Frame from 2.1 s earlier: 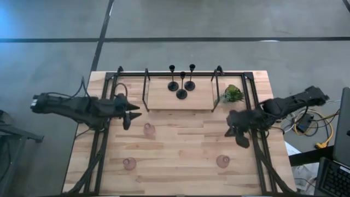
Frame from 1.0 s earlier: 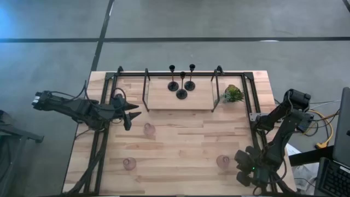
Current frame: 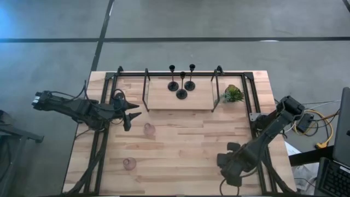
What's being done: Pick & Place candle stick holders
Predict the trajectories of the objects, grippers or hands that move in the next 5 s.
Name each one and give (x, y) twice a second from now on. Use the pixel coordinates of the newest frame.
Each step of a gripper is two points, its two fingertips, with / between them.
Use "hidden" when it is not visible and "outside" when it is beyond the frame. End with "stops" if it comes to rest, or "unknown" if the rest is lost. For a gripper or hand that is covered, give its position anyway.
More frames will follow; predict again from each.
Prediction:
robot's right gripper: (229, 170)/(229, 165) (226, 168)/(226, 162) (227, 164)/(228, 158) (219, 156)/(219, 155) (210, 128)/(210, 128) (207, 98)/(207, 98) (205, 90)/(205, 89) stops

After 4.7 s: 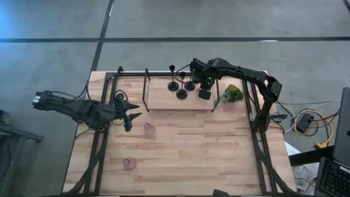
robot's left gripper: (139, 106)/(141, 112) (139, 106)/(141, 112) (139, 106)/(141, 112) (139, 106)/(141, 112) (139, 106)/(141, 112) (139, 106)/(141, 112) (139, 106)/(141, 112) (139, 105)/(142, 111) (140, 105)/(142, 111) (140, 106)/(141, 112) (147, 121)/(148, 128)
robot's right gripper: (204, 88)/(204, 87) (204, 88)/(204, 88) (202, 93)/(203, 90) (202, 94)/(203, 89) (203, 93)/(204, 87) (207, 97)/(208, 93) (223, 131)/(223, 131) (233, 141)/(233, 141) (237, 137)/(237, 137) stops

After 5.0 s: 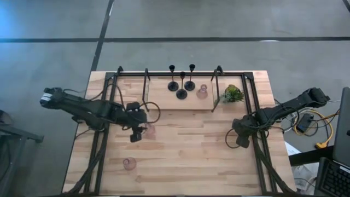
pink glass candle holder: (149, 129) (149, 129) hidden hidden hidden hidden (160, 96) (160, 92) stops
robot's left gripper: (147, 121)/(148, 128) (147, 123)/(148, 130) (148, 126)/(149, 133) (151, 129)/(151, 133) (151, 126)/(151, 128) (158, 106)/(158, 107) (158, 93)/(158, 94) (158, 88)/(158, 89) stops

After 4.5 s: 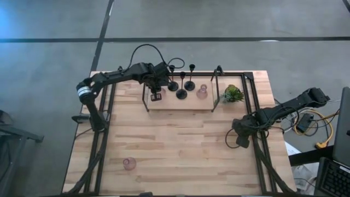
robot's left gripper: (159, 87)/(159, 88) (159, 88)/(159, 89) (159, 87)/(159, 88) (159, 86)/(159, 88) (160, 87)/(160, 89) (160, 86)/(160, 88) (153, 84)/(153, 88) (146, 95)/(147, 99) (129, 132)/(131, 137) (117, 157)/(119, 161) (123, 171)/(125, 175)

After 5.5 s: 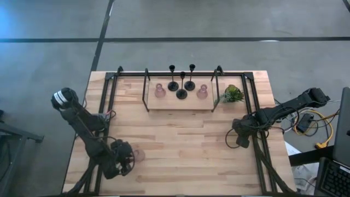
pink glass candle holder: (138, 155) (142, 153) (142, 153) (143, 151) (151, 146) (161, 139) (171, 131) (177, 117) (180, 106) hidden hidden
robot's left gripper: (133, 159)/(134, 162) (139, 152)/(140, 157) (141, 149)/(143, 156) (144, 147)/(145, 154) (146, 144)/(147, 149) (153, 138)/(154, 142) (177, 125)/(180, 129) (183, 110)/(186, 113) (182, 101)/(186, 103) (182, 97)/(185, 99) (183, 97)/(187, 99)

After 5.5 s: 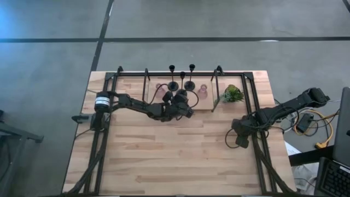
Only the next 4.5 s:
robot's left gripper: (184, 96)/(188, 99) (183, 97)/(187, 99) (183, 97)/(186, 99) (182, 96)/(186, 98) (182, 96)/(186, 99) (182, 96)/(186, 99) (181, 97)/(187, 101) (181, 96)/(188, 102) (181, 93)/(189, 99) (181, 89)/(189, 95)

